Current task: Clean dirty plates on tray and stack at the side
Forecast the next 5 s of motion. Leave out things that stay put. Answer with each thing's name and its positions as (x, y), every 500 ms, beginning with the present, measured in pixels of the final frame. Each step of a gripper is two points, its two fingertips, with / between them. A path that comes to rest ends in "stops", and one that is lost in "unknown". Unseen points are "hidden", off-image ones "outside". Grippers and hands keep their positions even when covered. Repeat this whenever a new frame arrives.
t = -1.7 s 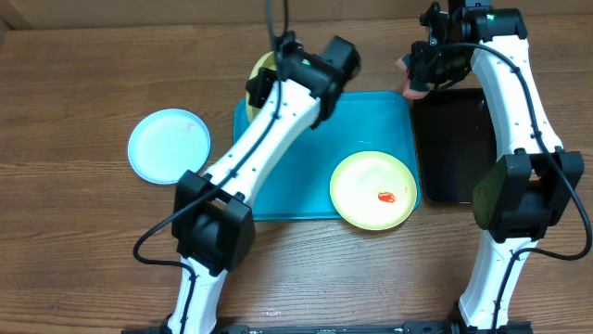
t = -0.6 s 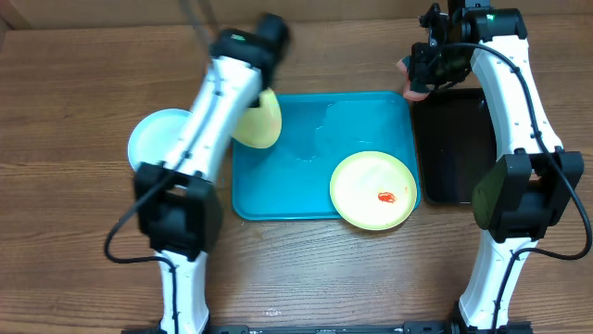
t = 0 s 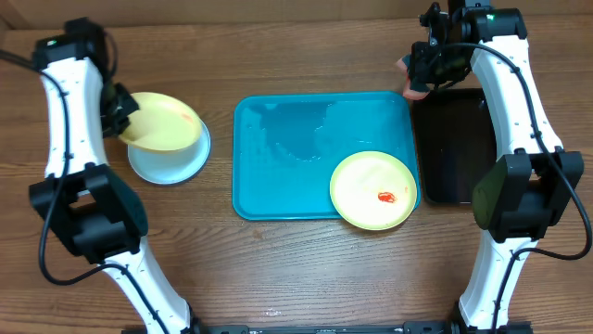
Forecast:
yellow plate: (159, 122) (164, 134) (169, 146) stops
yellow plate: (373, 190) (373, 190) (373, 190) (373, 190) (373, 190) (367, 185) (354, 170) (337, 149) (322, 130) stops
pink and green sponge: (413, 78) (413, 77) (413, 76) (413, 76) (413, 76) (413, 75) (404, 79) (371, 99) (339, 118) (325, 128) (340, 123)
robot's left gripper: (119, 136)/(119, 135) (130, 162)/(133, 159) (166, 144)/(180, 138) (301, 120)/(332, 122) (328, 147)/(352, 160) (331, 164)/(336, 167) (304, 145)/(304, 145) (282, 133)/(282, 133) stops
robot's right gripper: (412, 78)/(412, 78) (412, 78)/(412, 78) (412, 77)/(412, 77) (412, 77)/(412, 77) (412, 78)/(412, 78) (412, 78)/(412, 78) (405, 69)/(405, 69) (354, 100)/(354, 100) (341, 115)/(341, 115) (338, 124)/(338, 124) (329, 129)/(329, 129)

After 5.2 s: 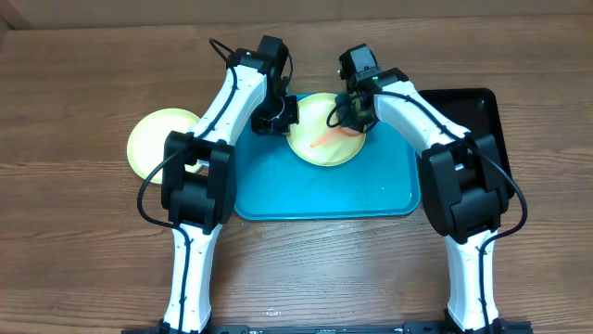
pink and green sponge: (349, 120) (349, 120) (348, 120) (316, 136) (329, 140) (341, 112) (327, 126) (318, 133) (316, 137) (309, 138) (316, 139)
robot's right gripper: (354, 118)/(354, 118) (310, 143)/(310, 143) (346, 118)/(346, 118) (314, 138)/(314, 138) (329, 144)/(329, 144) (344, 112)/(344, 112) (316, 132)/(316, 132) (321, 130)/(321, 130) (317, 134)/(317, 134) (310, 137)/(310, 137) (318, 137)/(318, 137)

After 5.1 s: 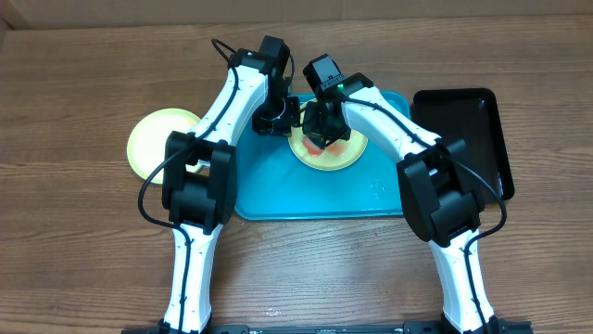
yellow plate: (327, 135) (327, 132) (327, 130) (333, 129) (345, 128) (347, 128) (347, 128) (347, 132) (345, 136) (343, 132) (342, 129)
pink and green sponge: (317, 139) (342, 114) (367, 88) (345, 122) (345, 136) (345, 137) (345, 135) (357, 127) (351, 142) (346, 140) (347, 135)
robot's left gripper: (289, 134)/(289, 134) (289, 134)/(289, 134) (289, 127)/(289, 127) (297, 120)/(297, 120) (309, 122)/(309, 122) stops
robot's right gripper: (321, 135)/(321, 135) (356, 118)/(356, 118) (368, 87)/(368, 87) (343, 129)/(343, 129) (344, 140)/(344, 139) (343, 144)/(343, 144) (341, 137)/(341, 137) (360, 128)/(360, 128) (346, 151)/(346, 150) (340, 155)/(340, 155) (348, 130)/(348, 130)

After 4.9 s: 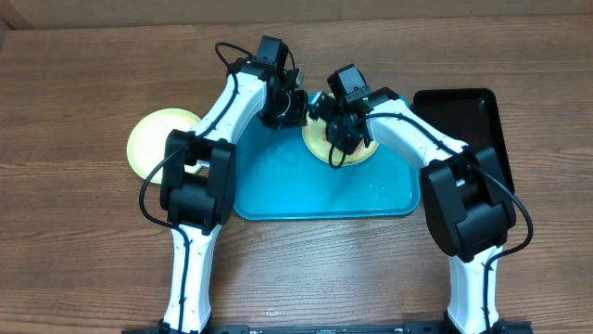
yellow plate: (342, 129) (344, 129) (345, 130) (345, 130) (316, 118) (289, 106) (269, 102) (267, 108) (270, 103) (271, 96) (270, 92)
pink and green sponge: (342, 138) (369, 120) (389, 104) (390, 109) (390, 110) (389, 110) (389, 108) (400, 102) (450, 119) (468, 141) (461, 154)
robot's left gripper: (306, 123)/(306, 123) (307, 127)/(307, 127) (309, 129)/(309, 129) (314, 129)/(314, 129) (295, 132)/(295, 132) (248, 106)/(248, 106) (228, 108)/(228, 108) (227, 105)/(227, 105) (249, 109)/(249, 109) (250, 96)/(250, 96) (248, 93)/(249, 93)
robot's right gripper: (343, 137)/(343, 137) (365, 112)/(365, 112) (392, 93)/(403, 91) (408, 96)/(419, 96) (396, 97)/(403, 95) (388, 116)/(395, 113) (390, 115)/(390, 114) (407, 75)/(407, 75) (484, 101)/(484, 101) (467, 148)/(467, 148) (455, 150)/(474, 151)

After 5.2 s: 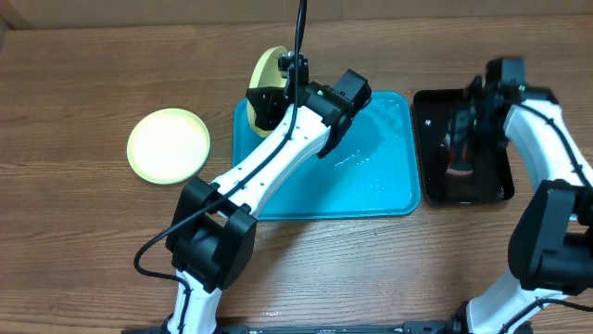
yellow plate: (270, 92) (286, 91) (277, 106) (196, 103) (155, 138) (161, 141) (167, 144) stops
robot's left gripper: (248, 94)/(248, 94) (265, 92)/(265, 92) (251, 109)/(251, 109) (146, 119)/(146, 119) (121, 161)/(121, 161) (113, 185)/(145, 155) (100, 137)/(144, 107) (112, 173)/(153, 142) (142, 199)/(178, 170) (160, 213)/(189, 184) (170, 232)/(198, 204)
robot's right gripper: (447, 136)/(478, 138) (448, 80)/(494, 84) (446, 77)/(492, 83) (443, 72)/(487, 78) (443, 71)/(487, 77) (443, 72)/(487, 78) (465, 66)/(518, 69) (471, 112)/(527, 115) (453, 141)/(502, 144) (438, 153)/(483, 156) (435, 150)/(478, 154)

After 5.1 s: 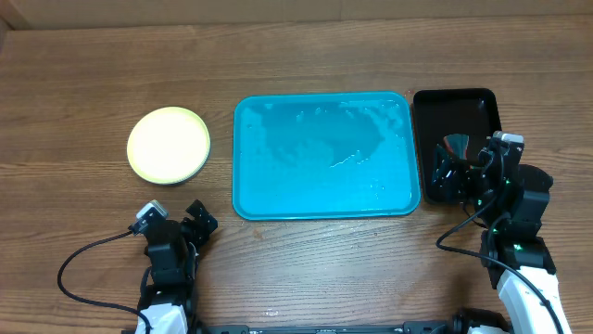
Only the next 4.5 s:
robot's left gripper: (170, 232)/(199, 205) (170, 233)/(199, 206) (170, 233)/(199, 206) (170, 233)/(199, 206) (170, 233)/(199, 206) (170, 233)/(199, 206) (170, 233)/(199, 206) (170, 238)/(199, 210) (157, 200)/(204, 192) (157, 196)/(208, 198)
robot's right gripper: (436, 150)/(479, 154) (443, 150)/(487, 157) (444, 150)/(488, 157) (448, 153)/(496, 159) (448, 179)/(497, 185) (448, 184)/(497, 188) stops

